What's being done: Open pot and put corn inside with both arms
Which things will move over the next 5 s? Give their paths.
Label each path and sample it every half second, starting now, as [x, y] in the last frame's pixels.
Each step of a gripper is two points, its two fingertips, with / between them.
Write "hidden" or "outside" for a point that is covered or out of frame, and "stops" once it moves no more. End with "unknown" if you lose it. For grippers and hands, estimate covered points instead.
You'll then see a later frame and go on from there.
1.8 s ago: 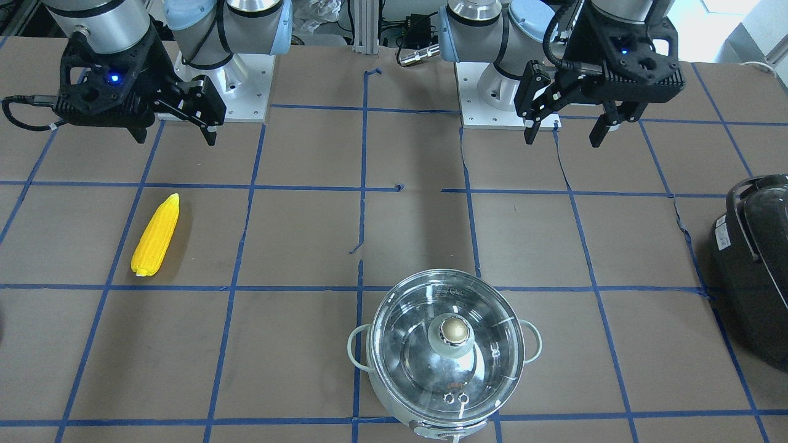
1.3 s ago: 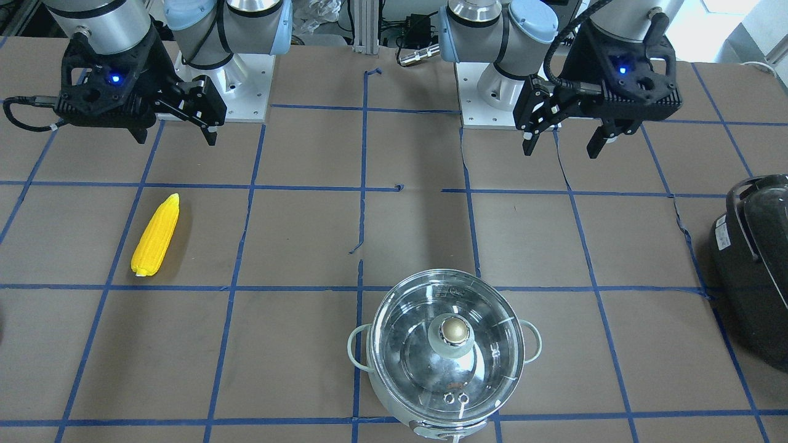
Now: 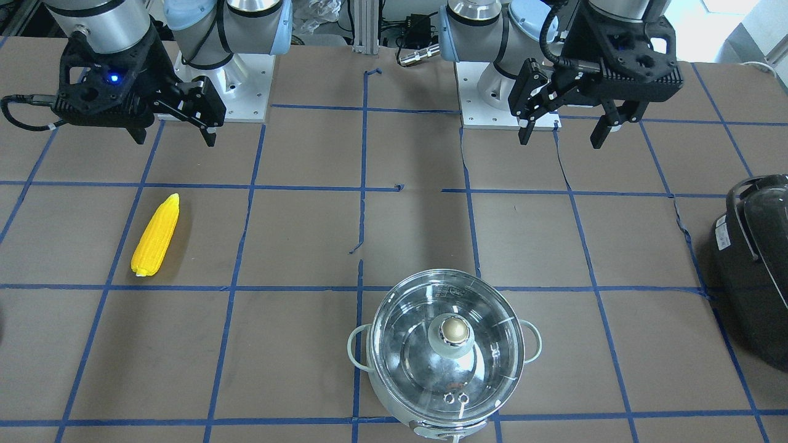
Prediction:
yellow corn cob: [156, 235] [156, 235] [156, 235] [156, 235] [156, 235] [156, 235] [157, 235] [160, 236] [154, 246] [152, 264] [180, 275]
glass pot lid with knob: [448, 341] [448, 341] [448, 341] [448, 341] [448, 341] [448, 341] [448, 341] [448, 341] [448, 341] [467, 338] [520, 329]
robot's left gripper: [590, 146]/[524, 143] [585, 160]/[522, 159] [544, 223]/[479, 223] [499, 293]/[438, 294] [472, 319]/[416, 318] [473, 325]/[418, 324] [472, 330]/[419, 329] [477, 334]/[428, 334] [477, 335]/[440, 335] [467, 332]/[434, 332] [471, 320]/[439, 320]
robot's right gripper: [211, 142]/[147, 140] [208, 144]/[144, 141] [154, 165]/[92, 154] [141, 220]/[86, 207] [160, 244]/[113, 232] [176, 247]/[132, 236] [179, 245]/[138, 234] [181, 246]/[141, 234] [174, 252]/[155, 247] [150, 273]/[128, 268] [165, 289]/[146, 285]

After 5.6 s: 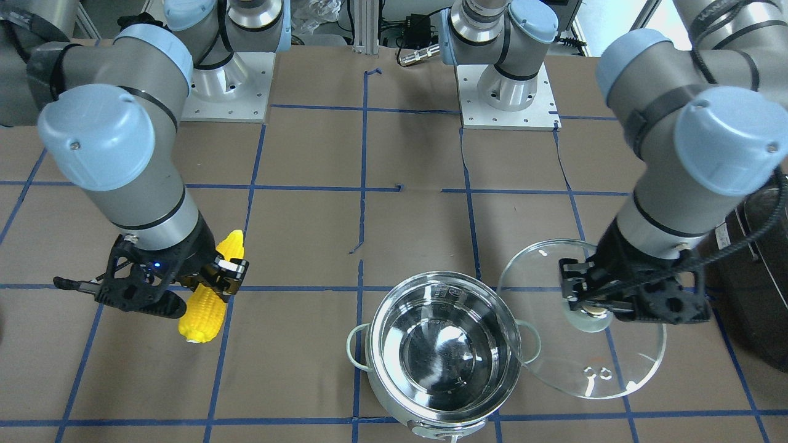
yellow corn cob: [212, 288] [287, 307] [362, 326] [437, 344] [444, 350] [446, 354] stops
glass pot lid with knob: [582, 319] [593, 313] [604, 307] [615, 301] [610, 301] [604, 301] stops
robot's left gripper: [602, 305]/[569, 304] [691, 296]/[662, 294] [652, 288]/[626, 285] [638, 294]/[614, 290] [628, 292]/[604, 288] [630, 292]/[602, 287] [655, 296]/[610, 292] [659, 276]/[603, 275] [667, 218]/[606, 217] [635, 208]/[573, 208] [563, 180]/[499, 180]
robot's right gripper: [226, 296]/[205, 292] [325, 312]/[302, 308] [409, 329]/[386, 325] [445, 339]/[421, 338] [460, 333]/[412, 336] [433, 310]/[372, 314] [277, 260]/[212, 259] [206, 179]/[140, 180] [201, 128]/[135, 129] [216, 122]/[152, 126] [219, 121]/[156, 123]

